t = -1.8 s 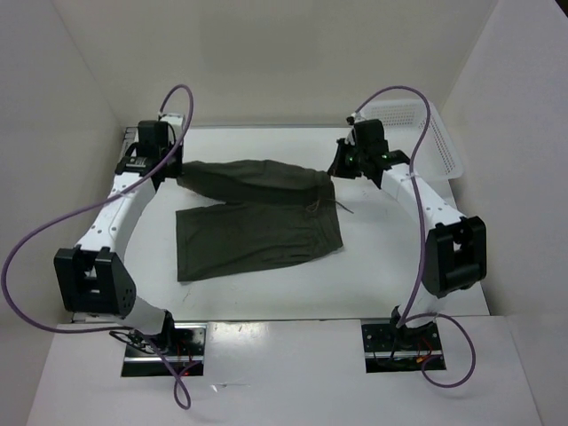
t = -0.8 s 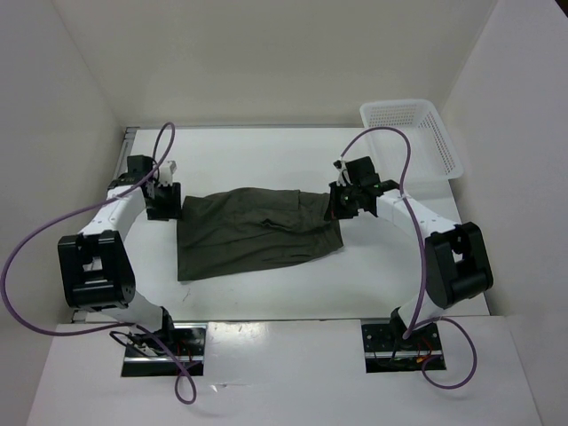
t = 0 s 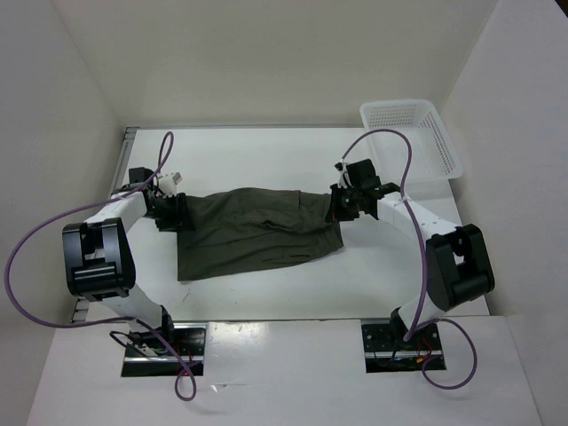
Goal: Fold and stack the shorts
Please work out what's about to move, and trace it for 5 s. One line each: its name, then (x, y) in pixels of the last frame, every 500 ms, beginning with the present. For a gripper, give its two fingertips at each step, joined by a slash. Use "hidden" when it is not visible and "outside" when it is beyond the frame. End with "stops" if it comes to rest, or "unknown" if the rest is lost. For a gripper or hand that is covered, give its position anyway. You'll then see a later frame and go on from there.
dark green shorts: (253, 232) (253, 232) (253, 233) (257, 241) (258, 244) (258, 244) (258, 243) (260, 243) (260, 252) (260, 259) (257, 257)
robot's left gripper: (183, 230)/(194, 228) (187, 225)/(187, 225) (177, 227)/(177, 227) (180, 262)/(182, 262) (175, 262)/(192, 260) (173, 223)/(193, 223) (179, 223)/(200, 223) (178, 223)/(200, 223) (176, 223)/(198, 223) (186, 235)/(207, 236) (188, 249)/(199, 251)
robot's right gripper: (326, 219)/(326, 219) (327, 220)/(327, 220) (331, 222)/(331, 222) (340, 235)/(340, 235) (342, 230)/(360, 230) (264, 248)/(276, 234) (266, 261)/(268, 259) (269, 257)/(269, 257) (273, 268)/(273, 268) (284, 274)/(294, 258) (304, 232)/(304, 232)

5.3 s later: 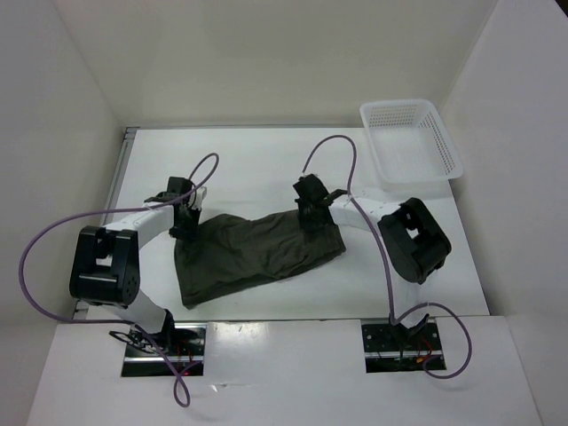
dark green shorts: (253, 254) (254, 217) (254, 217) (254, 217) (254, 217) (254, 217) (254, 217) (254, 217) (254, 217) (257, 218) (264, 221)
robot's left gripper: (189, 239)/(190, 239) (169, 185)/(193, 188) (168, 230)/(192, 234) (179, 244)/(198, 247) (185, 236)/(198, 236) (187, 243)/(198, 242) (185, 245)/(198, 244) (187, 239)/(198, 239) (195, 240)/(195, 240) (195, 240)/(195, 240) (187, 234)/(187, 234)
robot's right gripper: (306, 228)/(306, 228) (306, 190)/(307, 190) (310, 196)/(325, 197) (318, 211)/(329, 212) (323, 214)/(331, 215) (324, 212)/(337, 215) (323, 213)/(336, 216) (326, 215)/(332, 217) (324, 216)/(334, 218) (329, 222)/(329, 222) (343, 203)/(343, 203)

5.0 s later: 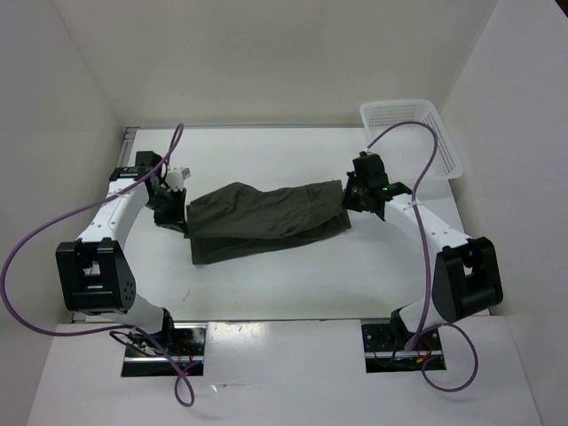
dark green shorts: (264, 220) (265, 231) (264, 232) (263, 231) (261, 225) (263, 213) (257, 213) (258, 213) (268, 214) (272, 217) (273, 221)
robot's left gripper: (188, 231)/(188, 231) (195, 275)/(208, 277) (169, 213)/(186, 212) (186, 232)/(200, 231) (189, 216)/(189, 216) (194, 191)/(203, 191) (180, 196)/(197, 196) (181, 212)/(198, 212) (220, 212)/(220, 212) (249, 214)/(249, 214) (247, 212)/(247, 212)
robot's right gripper: (342, 204)/(342, 204) (341, 220)/(350, 223) (335, 211)/(356, 218) (331, 219)/(350, 224) (340, 219)/(340, 219) (333, 222)/(348, 229) (329, 227)/(334, 230) (331, 225)/(331, 225) (345, 200)/(346, 200) (254, 198)/(255, 197) (261, 218)/(262, 217)

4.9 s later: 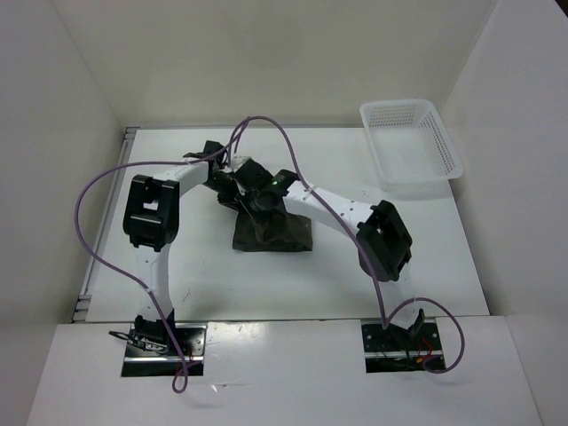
dark green shorts: (272, 221) (275, 220) (272, 220) (271, 219) (271, 219) (269, 218) (270, 218) (270, 219) (273, 218) (278, 209) (279, 207)
robot's left gripper: (247, 212)/(247, 212) (247, 212)/(247, 212) (232, 205)/(243, 206) (213, 181)/(230, 182) (244, 209)/(257, 212) (240, 219)/(247, 221) (232, 213)/(245, 215) (235, 227)/(248, 230) (241, 236)/(241, 236) (239, 231)/(239, 231) (223, 225)/(236, 226)
robot's right gripper: (258, 220)/(259, 219) (275, 203)/(276, 202) (238, 229)/(252, 218) (264, 197)/(270, 195) (287, 233)/(287, 233) (284, 236)/(284, 236) (279, 172)/(290, 170) (283, 196)/(293, 192) (286, 197)/(286, 197) (302, 183)/(302, 183) (296, 174)/(314, 177)

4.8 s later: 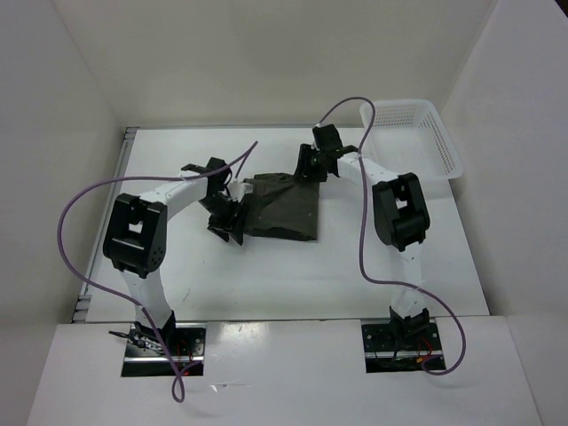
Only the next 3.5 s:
robot's left gripper: (229, 240)/(242, 243) (226, 187)/(240, 189) (242, 184)/(259, 188) (253, 191)/(254, 192) (243, 184)/(255, 187) (217, 166)/(237, 170) (134, 158)/(161, 155) (135, 164)/(162, 160)
robot's right gripper: (295, 177)/(307, 179) (310, 183)/(327, 186) (304, 223)/(320, 226) (306, 234)/(313, 235) (304, 226)/(319, 227) (326, 170)/(355, 172) (409, 155)/(440, 170) (409, 172)/(440, 186)

